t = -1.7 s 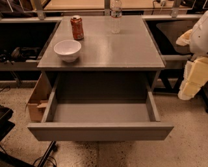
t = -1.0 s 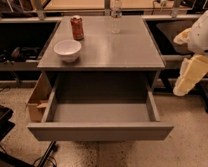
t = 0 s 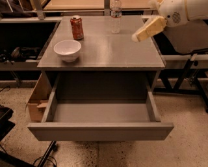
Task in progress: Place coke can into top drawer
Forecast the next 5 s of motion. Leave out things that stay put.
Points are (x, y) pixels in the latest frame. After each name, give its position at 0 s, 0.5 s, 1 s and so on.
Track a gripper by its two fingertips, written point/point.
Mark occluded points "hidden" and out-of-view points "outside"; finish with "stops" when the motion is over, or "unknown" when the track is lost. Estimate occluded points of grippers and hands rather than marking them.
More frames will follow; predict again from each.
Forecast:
robot gripper with yellow fingers: (134, 38)/(150, 3) (125, 29)/(139, 1) (117, 26)/(132, 0) (108, 28)/(124, 1) (96, 28)/(113, 5) (86, 27)/(104, 9) (78, 26)/(96, 10) (73, 26)/(90, 12) (71, 24)/(84, 14) (68, 23)/(80, 15) (68, 23)/(78, 16)

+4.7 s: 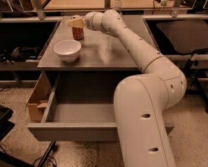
red coke can: (77, 28) (77, 28) (77, 27) (77, 24) (76, 15) (80, 7) (90, 11) (106, 27) (117, 48) (123, 68) (126, 79)
robot gripper with yellow fingers: (67, 23)/(79, 15) (68, 24)/(78, 17) (69, 24)/(77, 18) (69, 21)/(76, 17) (67, 12)/(75, 7) (70, 4)/(79, 2) (80, 10)/(89, 3) (96, 27)/(107, 13) (108, 48)/(119, 35) (115, 68)/(124, 57) (119, 78)/(127, 69)

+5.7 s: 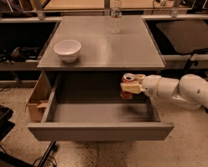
red coke can: (128, 86) (129, 95) (129, 99) (129, 99) (128, 101) (127, 104) (126, 106) stops
robot gripper with yellow fingers: (121, 86)/(130, 77) (123, 94)/(132, 85) (123, 99)/(132, 90) (123, 99)/(132, 90) (122, 100)/(132, 89) (122, 102)/(134, 87) (122, 108)/(140, 85) (128, 108)/(142, 82) (142, 106)/(152, 77) (157, 109)/(161, 72) (173, 111)/(170, 68)

